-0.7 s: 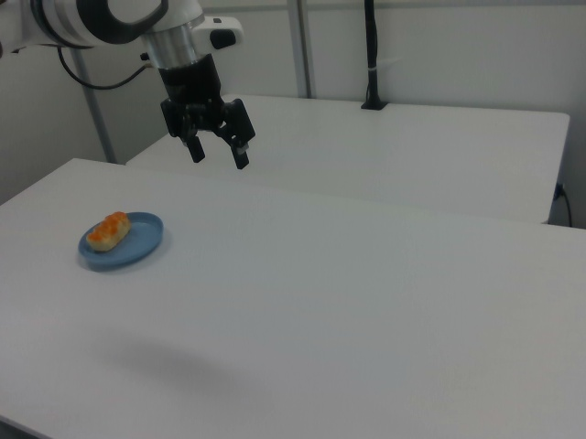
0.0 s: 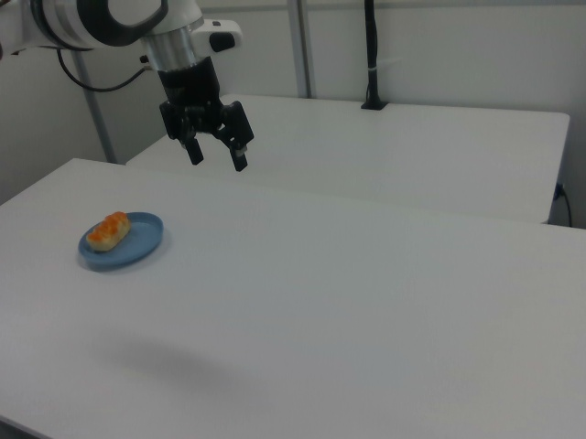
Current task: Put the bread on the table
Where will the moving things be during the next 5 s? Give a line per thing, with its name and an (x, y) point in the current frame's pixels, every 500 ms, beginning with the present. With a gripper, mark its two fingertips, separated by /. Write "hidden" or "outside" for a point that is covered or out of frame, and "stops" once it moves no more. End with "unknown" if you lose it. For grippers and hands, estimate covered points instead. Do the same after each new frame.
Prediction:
bread with orange topping: (109, 231) (109, 231) (109, 231) (109, 231) (109, 231) (109, 231) (109, 231) (109, 231) (113, 226) (120, 217) (126, 208)
gripper: (240, 168)/(200, 163) (240, 168)/(200, 163) (242, 168)/(201, 164) (248, 173)/(203, 171) (223, 194)/(178, 192) (159, 207)/(126, 195) (142, 221)/(113, 208) (124, 227)/(98, 212) (124, 234)/(102, 223) (113, 229)/(108, 226) (121, 210)/(118, 208)

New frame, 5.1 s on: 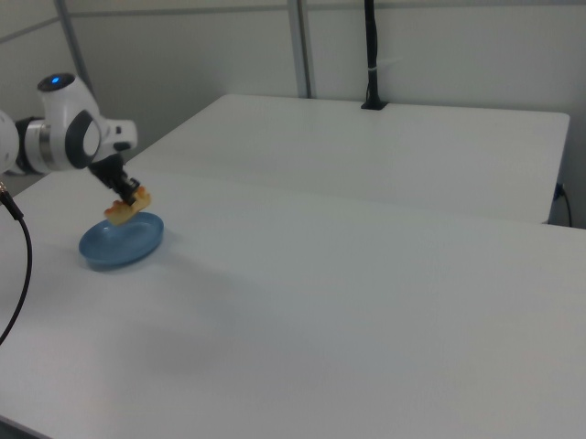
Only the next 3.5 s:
bread with orange topping: (128, 206) (193, 225) (257, 245) (271, 268) (283, 291) (288, 302) stops
gripper: (131, 202)/(129, 201) (208, 203)/(205, 202) (262, 241)/(258, 240) (283, 271)/(280, 270) (301, 294)/(288, 289) (323, 288)/(286, 273) (307, 214)/(272, 200) (241, 165)/(203, 156)

